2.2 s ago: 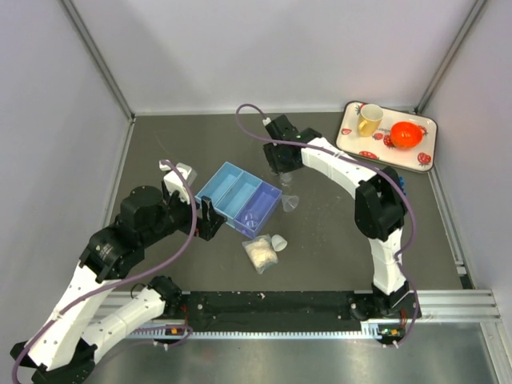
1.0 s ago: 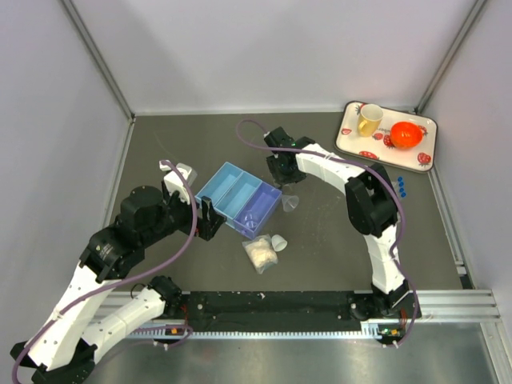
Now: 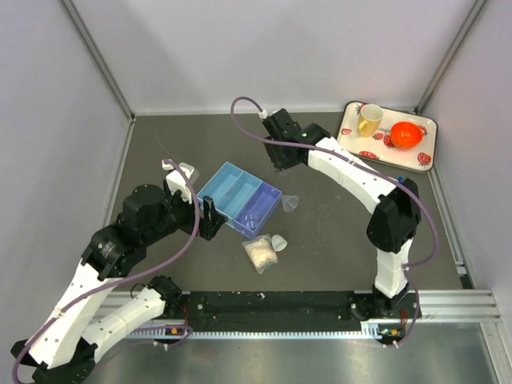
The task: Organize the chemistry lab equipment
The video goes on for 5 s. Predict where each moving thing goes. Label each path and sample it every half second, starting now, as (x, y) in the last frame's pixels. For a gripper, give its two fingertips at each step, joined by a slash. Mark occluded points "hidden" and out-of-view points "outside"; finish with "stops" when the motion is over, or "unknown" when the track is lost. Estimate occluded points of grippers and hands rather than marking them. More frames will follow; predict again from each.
small clear glass beaker: (282, 168) (265, 183) (263, 193) (263, 200) (262, 203) (262, 203) (260, 196) (260, 199) (263, 203) stops
robot's right gripper: (279, 167)/(291, 162) (259, 182)/(271, 174) (258, 199)/(268, 191) (261, 208)/(270, 200) (260, 211)/(269, 203) (260, 210)/(270, 202) (255, 197)/(266, 189) (257, 204)/(266, 196) (258, 210)/(269, 201) (256, 210)/(271, 197) (262, 187)/(279, 174)

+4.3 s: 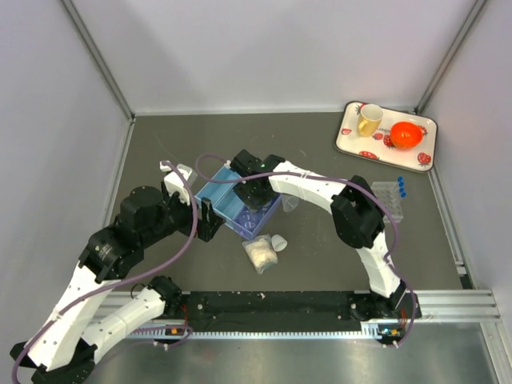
small white crucible cup: (278, 242) (278, 242) (278, 242) (278, 242) (278, 242) (278, 242) (277, 240) (276, 238) (274, 237) (267, 238) (261, 239)
robot's left gripper: (198, 205)/(224, 218) (199, 206)/(225, 218) (199, 206)/(226, 218) (201, 207)/(227, 220) (204, 207)/(229, 221) stops
robot's right gripper: (256, 210)/(271, 198) (259, 199)/(275, 185) (287, 193)/(307, 181) (290, 244)/(307, 232) (285, 247)/(302, 237) (281, 244)/(298, 235) (278, 244)/(292, 236) (282, 236)/(285, 235) (276, 231)/(280, 229) (272, 237)/(277, 234) (256, 238)/(263, 232)

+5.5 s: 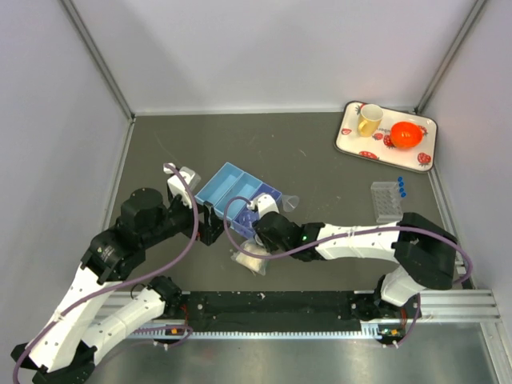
small white crucible cup: (261, 239) (266, 237) (271, 234) (277, 232) (254, 176) (240, 189) (235, 202) (232, 207) stops
robot's right gripper: (263, 236)/(270, 231) (266, 237)/(273, 232) (267, 234)/(267, 234) (285, 225)/(286, 224) (269, 182)/(269, 181) (241, 184)/(242, 184) (239, 200)/(240, 199) (237, 205)/(237, 205) (230, 206)/(235, 203) (237, 196)/(242, 192) (270, 230)/(280, 222)

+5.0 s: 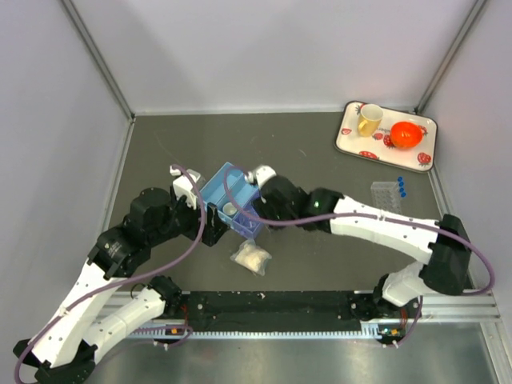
plastic bag of cream-colored material: (251, 258) (251, 258) (251, 258) (249, 256) (252, 258) (250, 230) (246, 206) (243, 192) stops
robot's right gripper: (265, 221)/(275, 213) (277, 254)/(288, 248) (251, 257)/(261, 251) (251, 255)/(253, 254) (257, 257)/(257, 257) (258, 231)/(258, 231) (250, 188)/(250, 188) (244, 190)/(244, 189) (247, 189)/(248, 189) (245, 190)/(245, 189) (245, 191)/(252, 187)

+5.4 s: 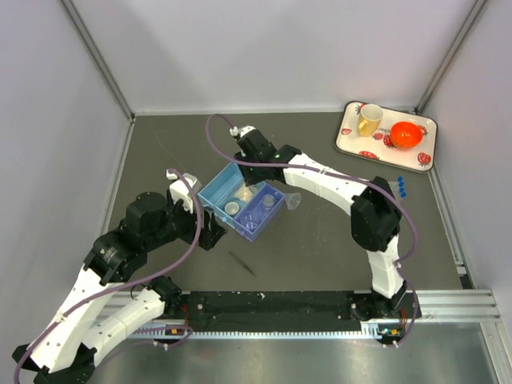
clear plastic funnel: (291, 201) (291, 201) (291, 201) (290, 201) (290, 200) (289, 197) (286, 190) (273, 162) (255, 147) (232, 159) (223, 170)
robot's right gripper: (246, 180)/(254, 176) (289, 180)/(300, 177) (307, 202)/(318, 205) (298, 191)/(306, 198) (288, 192)/(295, 199) (289, 192)/(293, 196) (292, 189)/(292, 189) (290, 157)/(290, 157) (259, 147)/(259, 147) (235, 155)/(235, 154) (229, 171)/(229, 170)

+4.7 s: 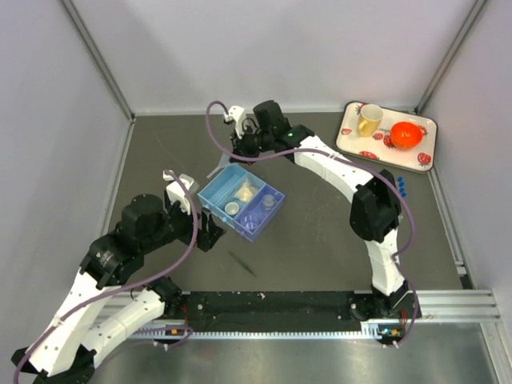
blue three-compartment organizer: (241, 201) (241, 201) (241, 201) (241, 201) (241, 201) (241, 201) (241, 201) (241, 201) (245, 204) (259, 214) (272, 225)
small clear glass beaker: (268, 202) (268, 202) (268, 202) (268, 202) (268, 202) (268, 202) (268, 202) (268, 202) (272, 205) (285, 217) (299, 229)
small white crucible cup: (232, 209) (232, 209) (232, 209) (232, 209) (232, 209) (232, 209) (232, 209) (232, 209) (236, 212) (249, 222) (262, 233)
plastic bag of cream-colored material: (246, 191) (246, 191) (246, 191) (246, 191) (246, 191) (246, 191) (246, 191) (246, 191) (251, 195) (264, 206) (278, 217)
clear plastic funnel: (223, 163) (222, 177) (224, 181) (223, 185) (223, 185) (223, 185) (223, 185) (223, 185) (228, 188) (242, 197) (255, 207)
robot's left gripper: (200, 215)/(225, 229) (201, 218)/(225, 232) (201, 219)/(225, 233) (201, 219)/(225, 233) (201, 219)/(225, 233) (196, 218)/(221, 233) (198, 202)/(226, 207) (180, 176)/(205, 170) (182, 181)/(205, 173) (197, 193)/(220, 188) (218, 202)/(242, 199)
robot's right gripper: (230, 161)/(230, 161) (229, 173)/(229, 173) (229, 178)/(229, 178) (230, 182)/(232, 179) (233, 181)/(235, 178) (256, 165)/(258, 163) (280, 216)/(283, 213) (271, 253)/(273, 250) (263, 269)/(264, 266) (267, 271)/(269, 268) (271, 272)/(273, 268)

